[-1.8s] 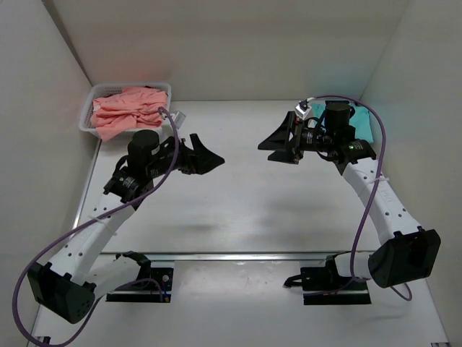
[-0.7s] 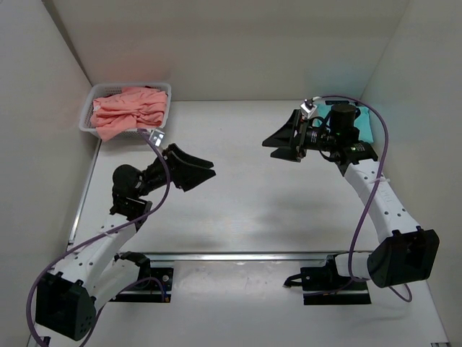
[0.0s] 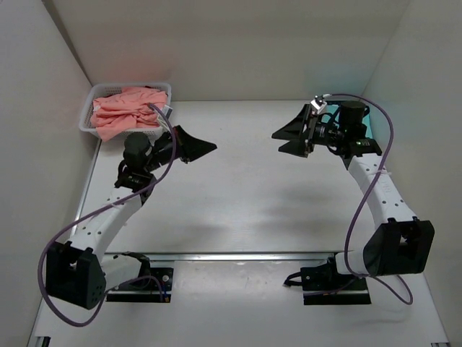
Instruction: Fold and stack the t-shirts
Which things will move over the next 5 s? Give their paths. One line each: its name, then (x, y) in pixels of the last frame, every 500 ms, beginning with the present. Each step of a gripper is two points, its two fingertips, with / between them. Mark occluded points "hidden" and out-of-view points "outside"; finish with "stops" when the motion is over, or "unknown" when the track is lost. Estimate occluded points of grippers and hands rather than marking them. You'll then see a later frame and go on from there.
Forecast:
salmon pink t-shirt: (128, 111) (128, 111) (128, 111) (128, 111) (130, 108) (138, 96) (213, 102) (227, 159) (233, 187) stops
robot's left gripper: (215, 145)/(215, 145) (165, 73)/(168, 72) (129, 107)/(135, 99) (125, 109)/(135, 98) (131, 104)/(131, 104) (147, 46)/(147, 45) (172, 33)/(172, 32) (207, 147)/(213, 144) (188, 140)/(196, 136) (181, 153)/(190, 147) (172, 172)/(182, 166)
robot's right gripper: (273, 136)/(279, 147) (331, 94)/(352, 100) (323, 114)/(344, 121) (316, 128)/(336, 136) (325, 136)/(327, 137) (329, 143)/(329, 143) (317, 151)/(327, 152) (288, 175)/(304, 173) (259, 218)/(272, 213) (270, 231)/(270, 231) (276, 216)/(276, 216)

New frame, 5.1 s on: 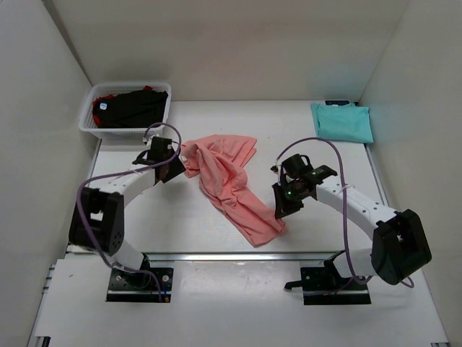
salmon pink t-shirt: (232, 186) (233, 186) (247, 182) (245, 158) (254, 153) (266, 180) (267, 186) (267, 186) (267, 186) (251, 174) (231, 126)
robot's left gripper: (173, 176)/(184, 169) (184, 175)/(193, 170) (186, 162)/(186, 162) (137, 113)/(137, 113) (121, 127)/(121, 127) (163, 153)/(176, 146) (180, 204)/(190, 198) (197, 209)/(207, 202) (206, 201)/(206, 201) (197, 188)/(197, 188) (180, 44)/(180, 44)
robot's right gripper: (276, 217)/(276, 217) (279, 216)/(279, 216) (294, 187)/(294, 187) (338, 124)/(338, 124) (371, 88)/(371, 88) (325, 113)/(345, 117) (330, 156)/(353, 163) (313, 201)/(336, 209) (299, 234)/(320, 242) (304, 242)/(304, 242) (316, 103)/(316, 103)

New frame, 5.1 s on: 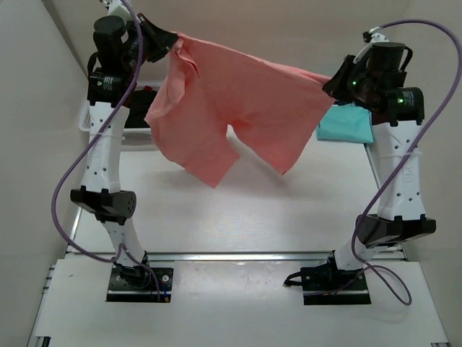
salmon pink t-shirt: (230, 106) (235, 105) (243, 119) (235, 104) (235, 128) (242, 159) (243, 160) (243, 160) (242, 152) (236, 116) (231, 116)
robot's left gripper: (174, 36)/(174, 36) (150, 45)/(150, 45) (169, 37)/(169, 37) (163, 40)/(163, 40) (167, 142)/(173, 140) (167, 195)/(178, 189) (158, 199)/(171, 192) (163, 191)/(176, 185) (172, 179)/(172, 179) (132, 43)/(132, 43) (114, 10)/(114, 10)
robot's right gripper: (324, 87)/(324, 87) (337, 89)/(337, 89) (327, 71)/(327, 71) (322, 65)/(322, 65) (310, 154)/(310, 154) (313, 190)/(313, 190) (316, 191)/(316, 191) (315, 192)/(315, 192) (316, 191)/(316, 191) (347, 99)/(347, 99) (357, 73)/(357, 73)

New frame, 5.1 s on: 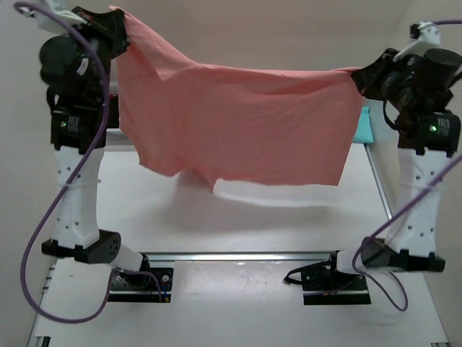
salmon pink t-shirt: (230, 116) (237, 134) (226, 103) (235, 158) (237, 177) (237, 168) (237, 165) (237, 165) (237, 165) (237, 169) (236, 177)
robot's left gripper: (118, 11)/(118, 11) (163, 44)/(163, 44) (145, 59)/(145, 59) (164, 180)/(164, 180) (168, 200)/(168, 200) (169, 172)/(169, 172) (170, 156)/(170, 156) (165, 148)/(171, 144) (160, 157)/(170, 150) (165, 188)/(175, 185) (164, 213)/(172, 211)
robot's right gripper: (353, 73)/(353, 73) (315, 84)/(315, 84) (327, 90)/(327, 90) (309, 185)/(309, 185) (318, 221)/(318, 221) (320, 209)/(320, 209) (318, 191)/(318, 191) (315, 174)/(322, 178) (314, 181)/(322, 184) (300, 185)/(309, 187) (298, 205)/(307, 207)

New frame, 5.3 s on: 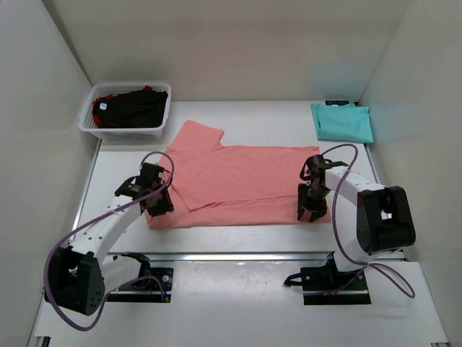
robot's left gripper: (165, 212)/(173, 209) (178, 142)/(191, 138) (177, 128)/(194, 124) (178, 134)/(193, 131) (183, 137)/(196, 134) (189, 139)/(198, 138) (188, 139)/(201, 137) (178, 126)/(194, 125) (178, 132)/(194, 132) (180, 139)/(197, 139) (190, 141)/(190, 141)
robot's right gripper: (300, 218)/(309, 219) (298, 170)/(306, 172) (294, 160)/(301, 163) (291, 155)/(298, 158) (295, 149)/(302, 152) (299, 147)/(306, 150) (303, 145)/(310, 149) (303, 140)/(310, 144) stops

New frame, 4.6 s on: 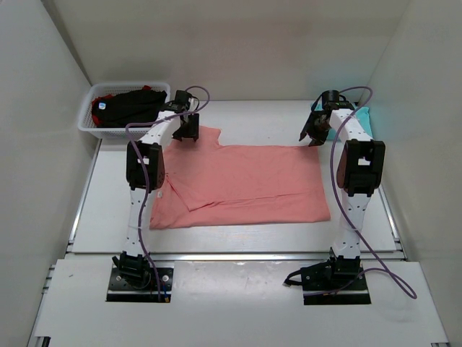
salmon pink t-shirt: (235, 181) (235, 182) (235, 182) (236, 181) (237, 185) (235, 198) stops
robot's left gripper: (181, 139)/(195, 139) (190, 141)/(190, 141) (192, 142)/(192, 142) (191, 142)/(191, 142) (182, 148)/(182, 148) (175, 175)/(175, 175) (170, 189)/(180, 189) (173, 187)/(185, 188) (177, 191)/(189, 191) stops
robot's right gripper: (302, 140)/(308, 143) (302, 142)/(308, 145) (306, 144)/(313, 147) (310, 145)/(310, 145) (314, 150)/(314, 150) (315, 176)/(315, 176) (315, 184)/(317, 184) (319, 181)/(323, 183) (315, 178)/(320, 179) (315, 173)/(315, 173) (312, 159)/(312, 159)

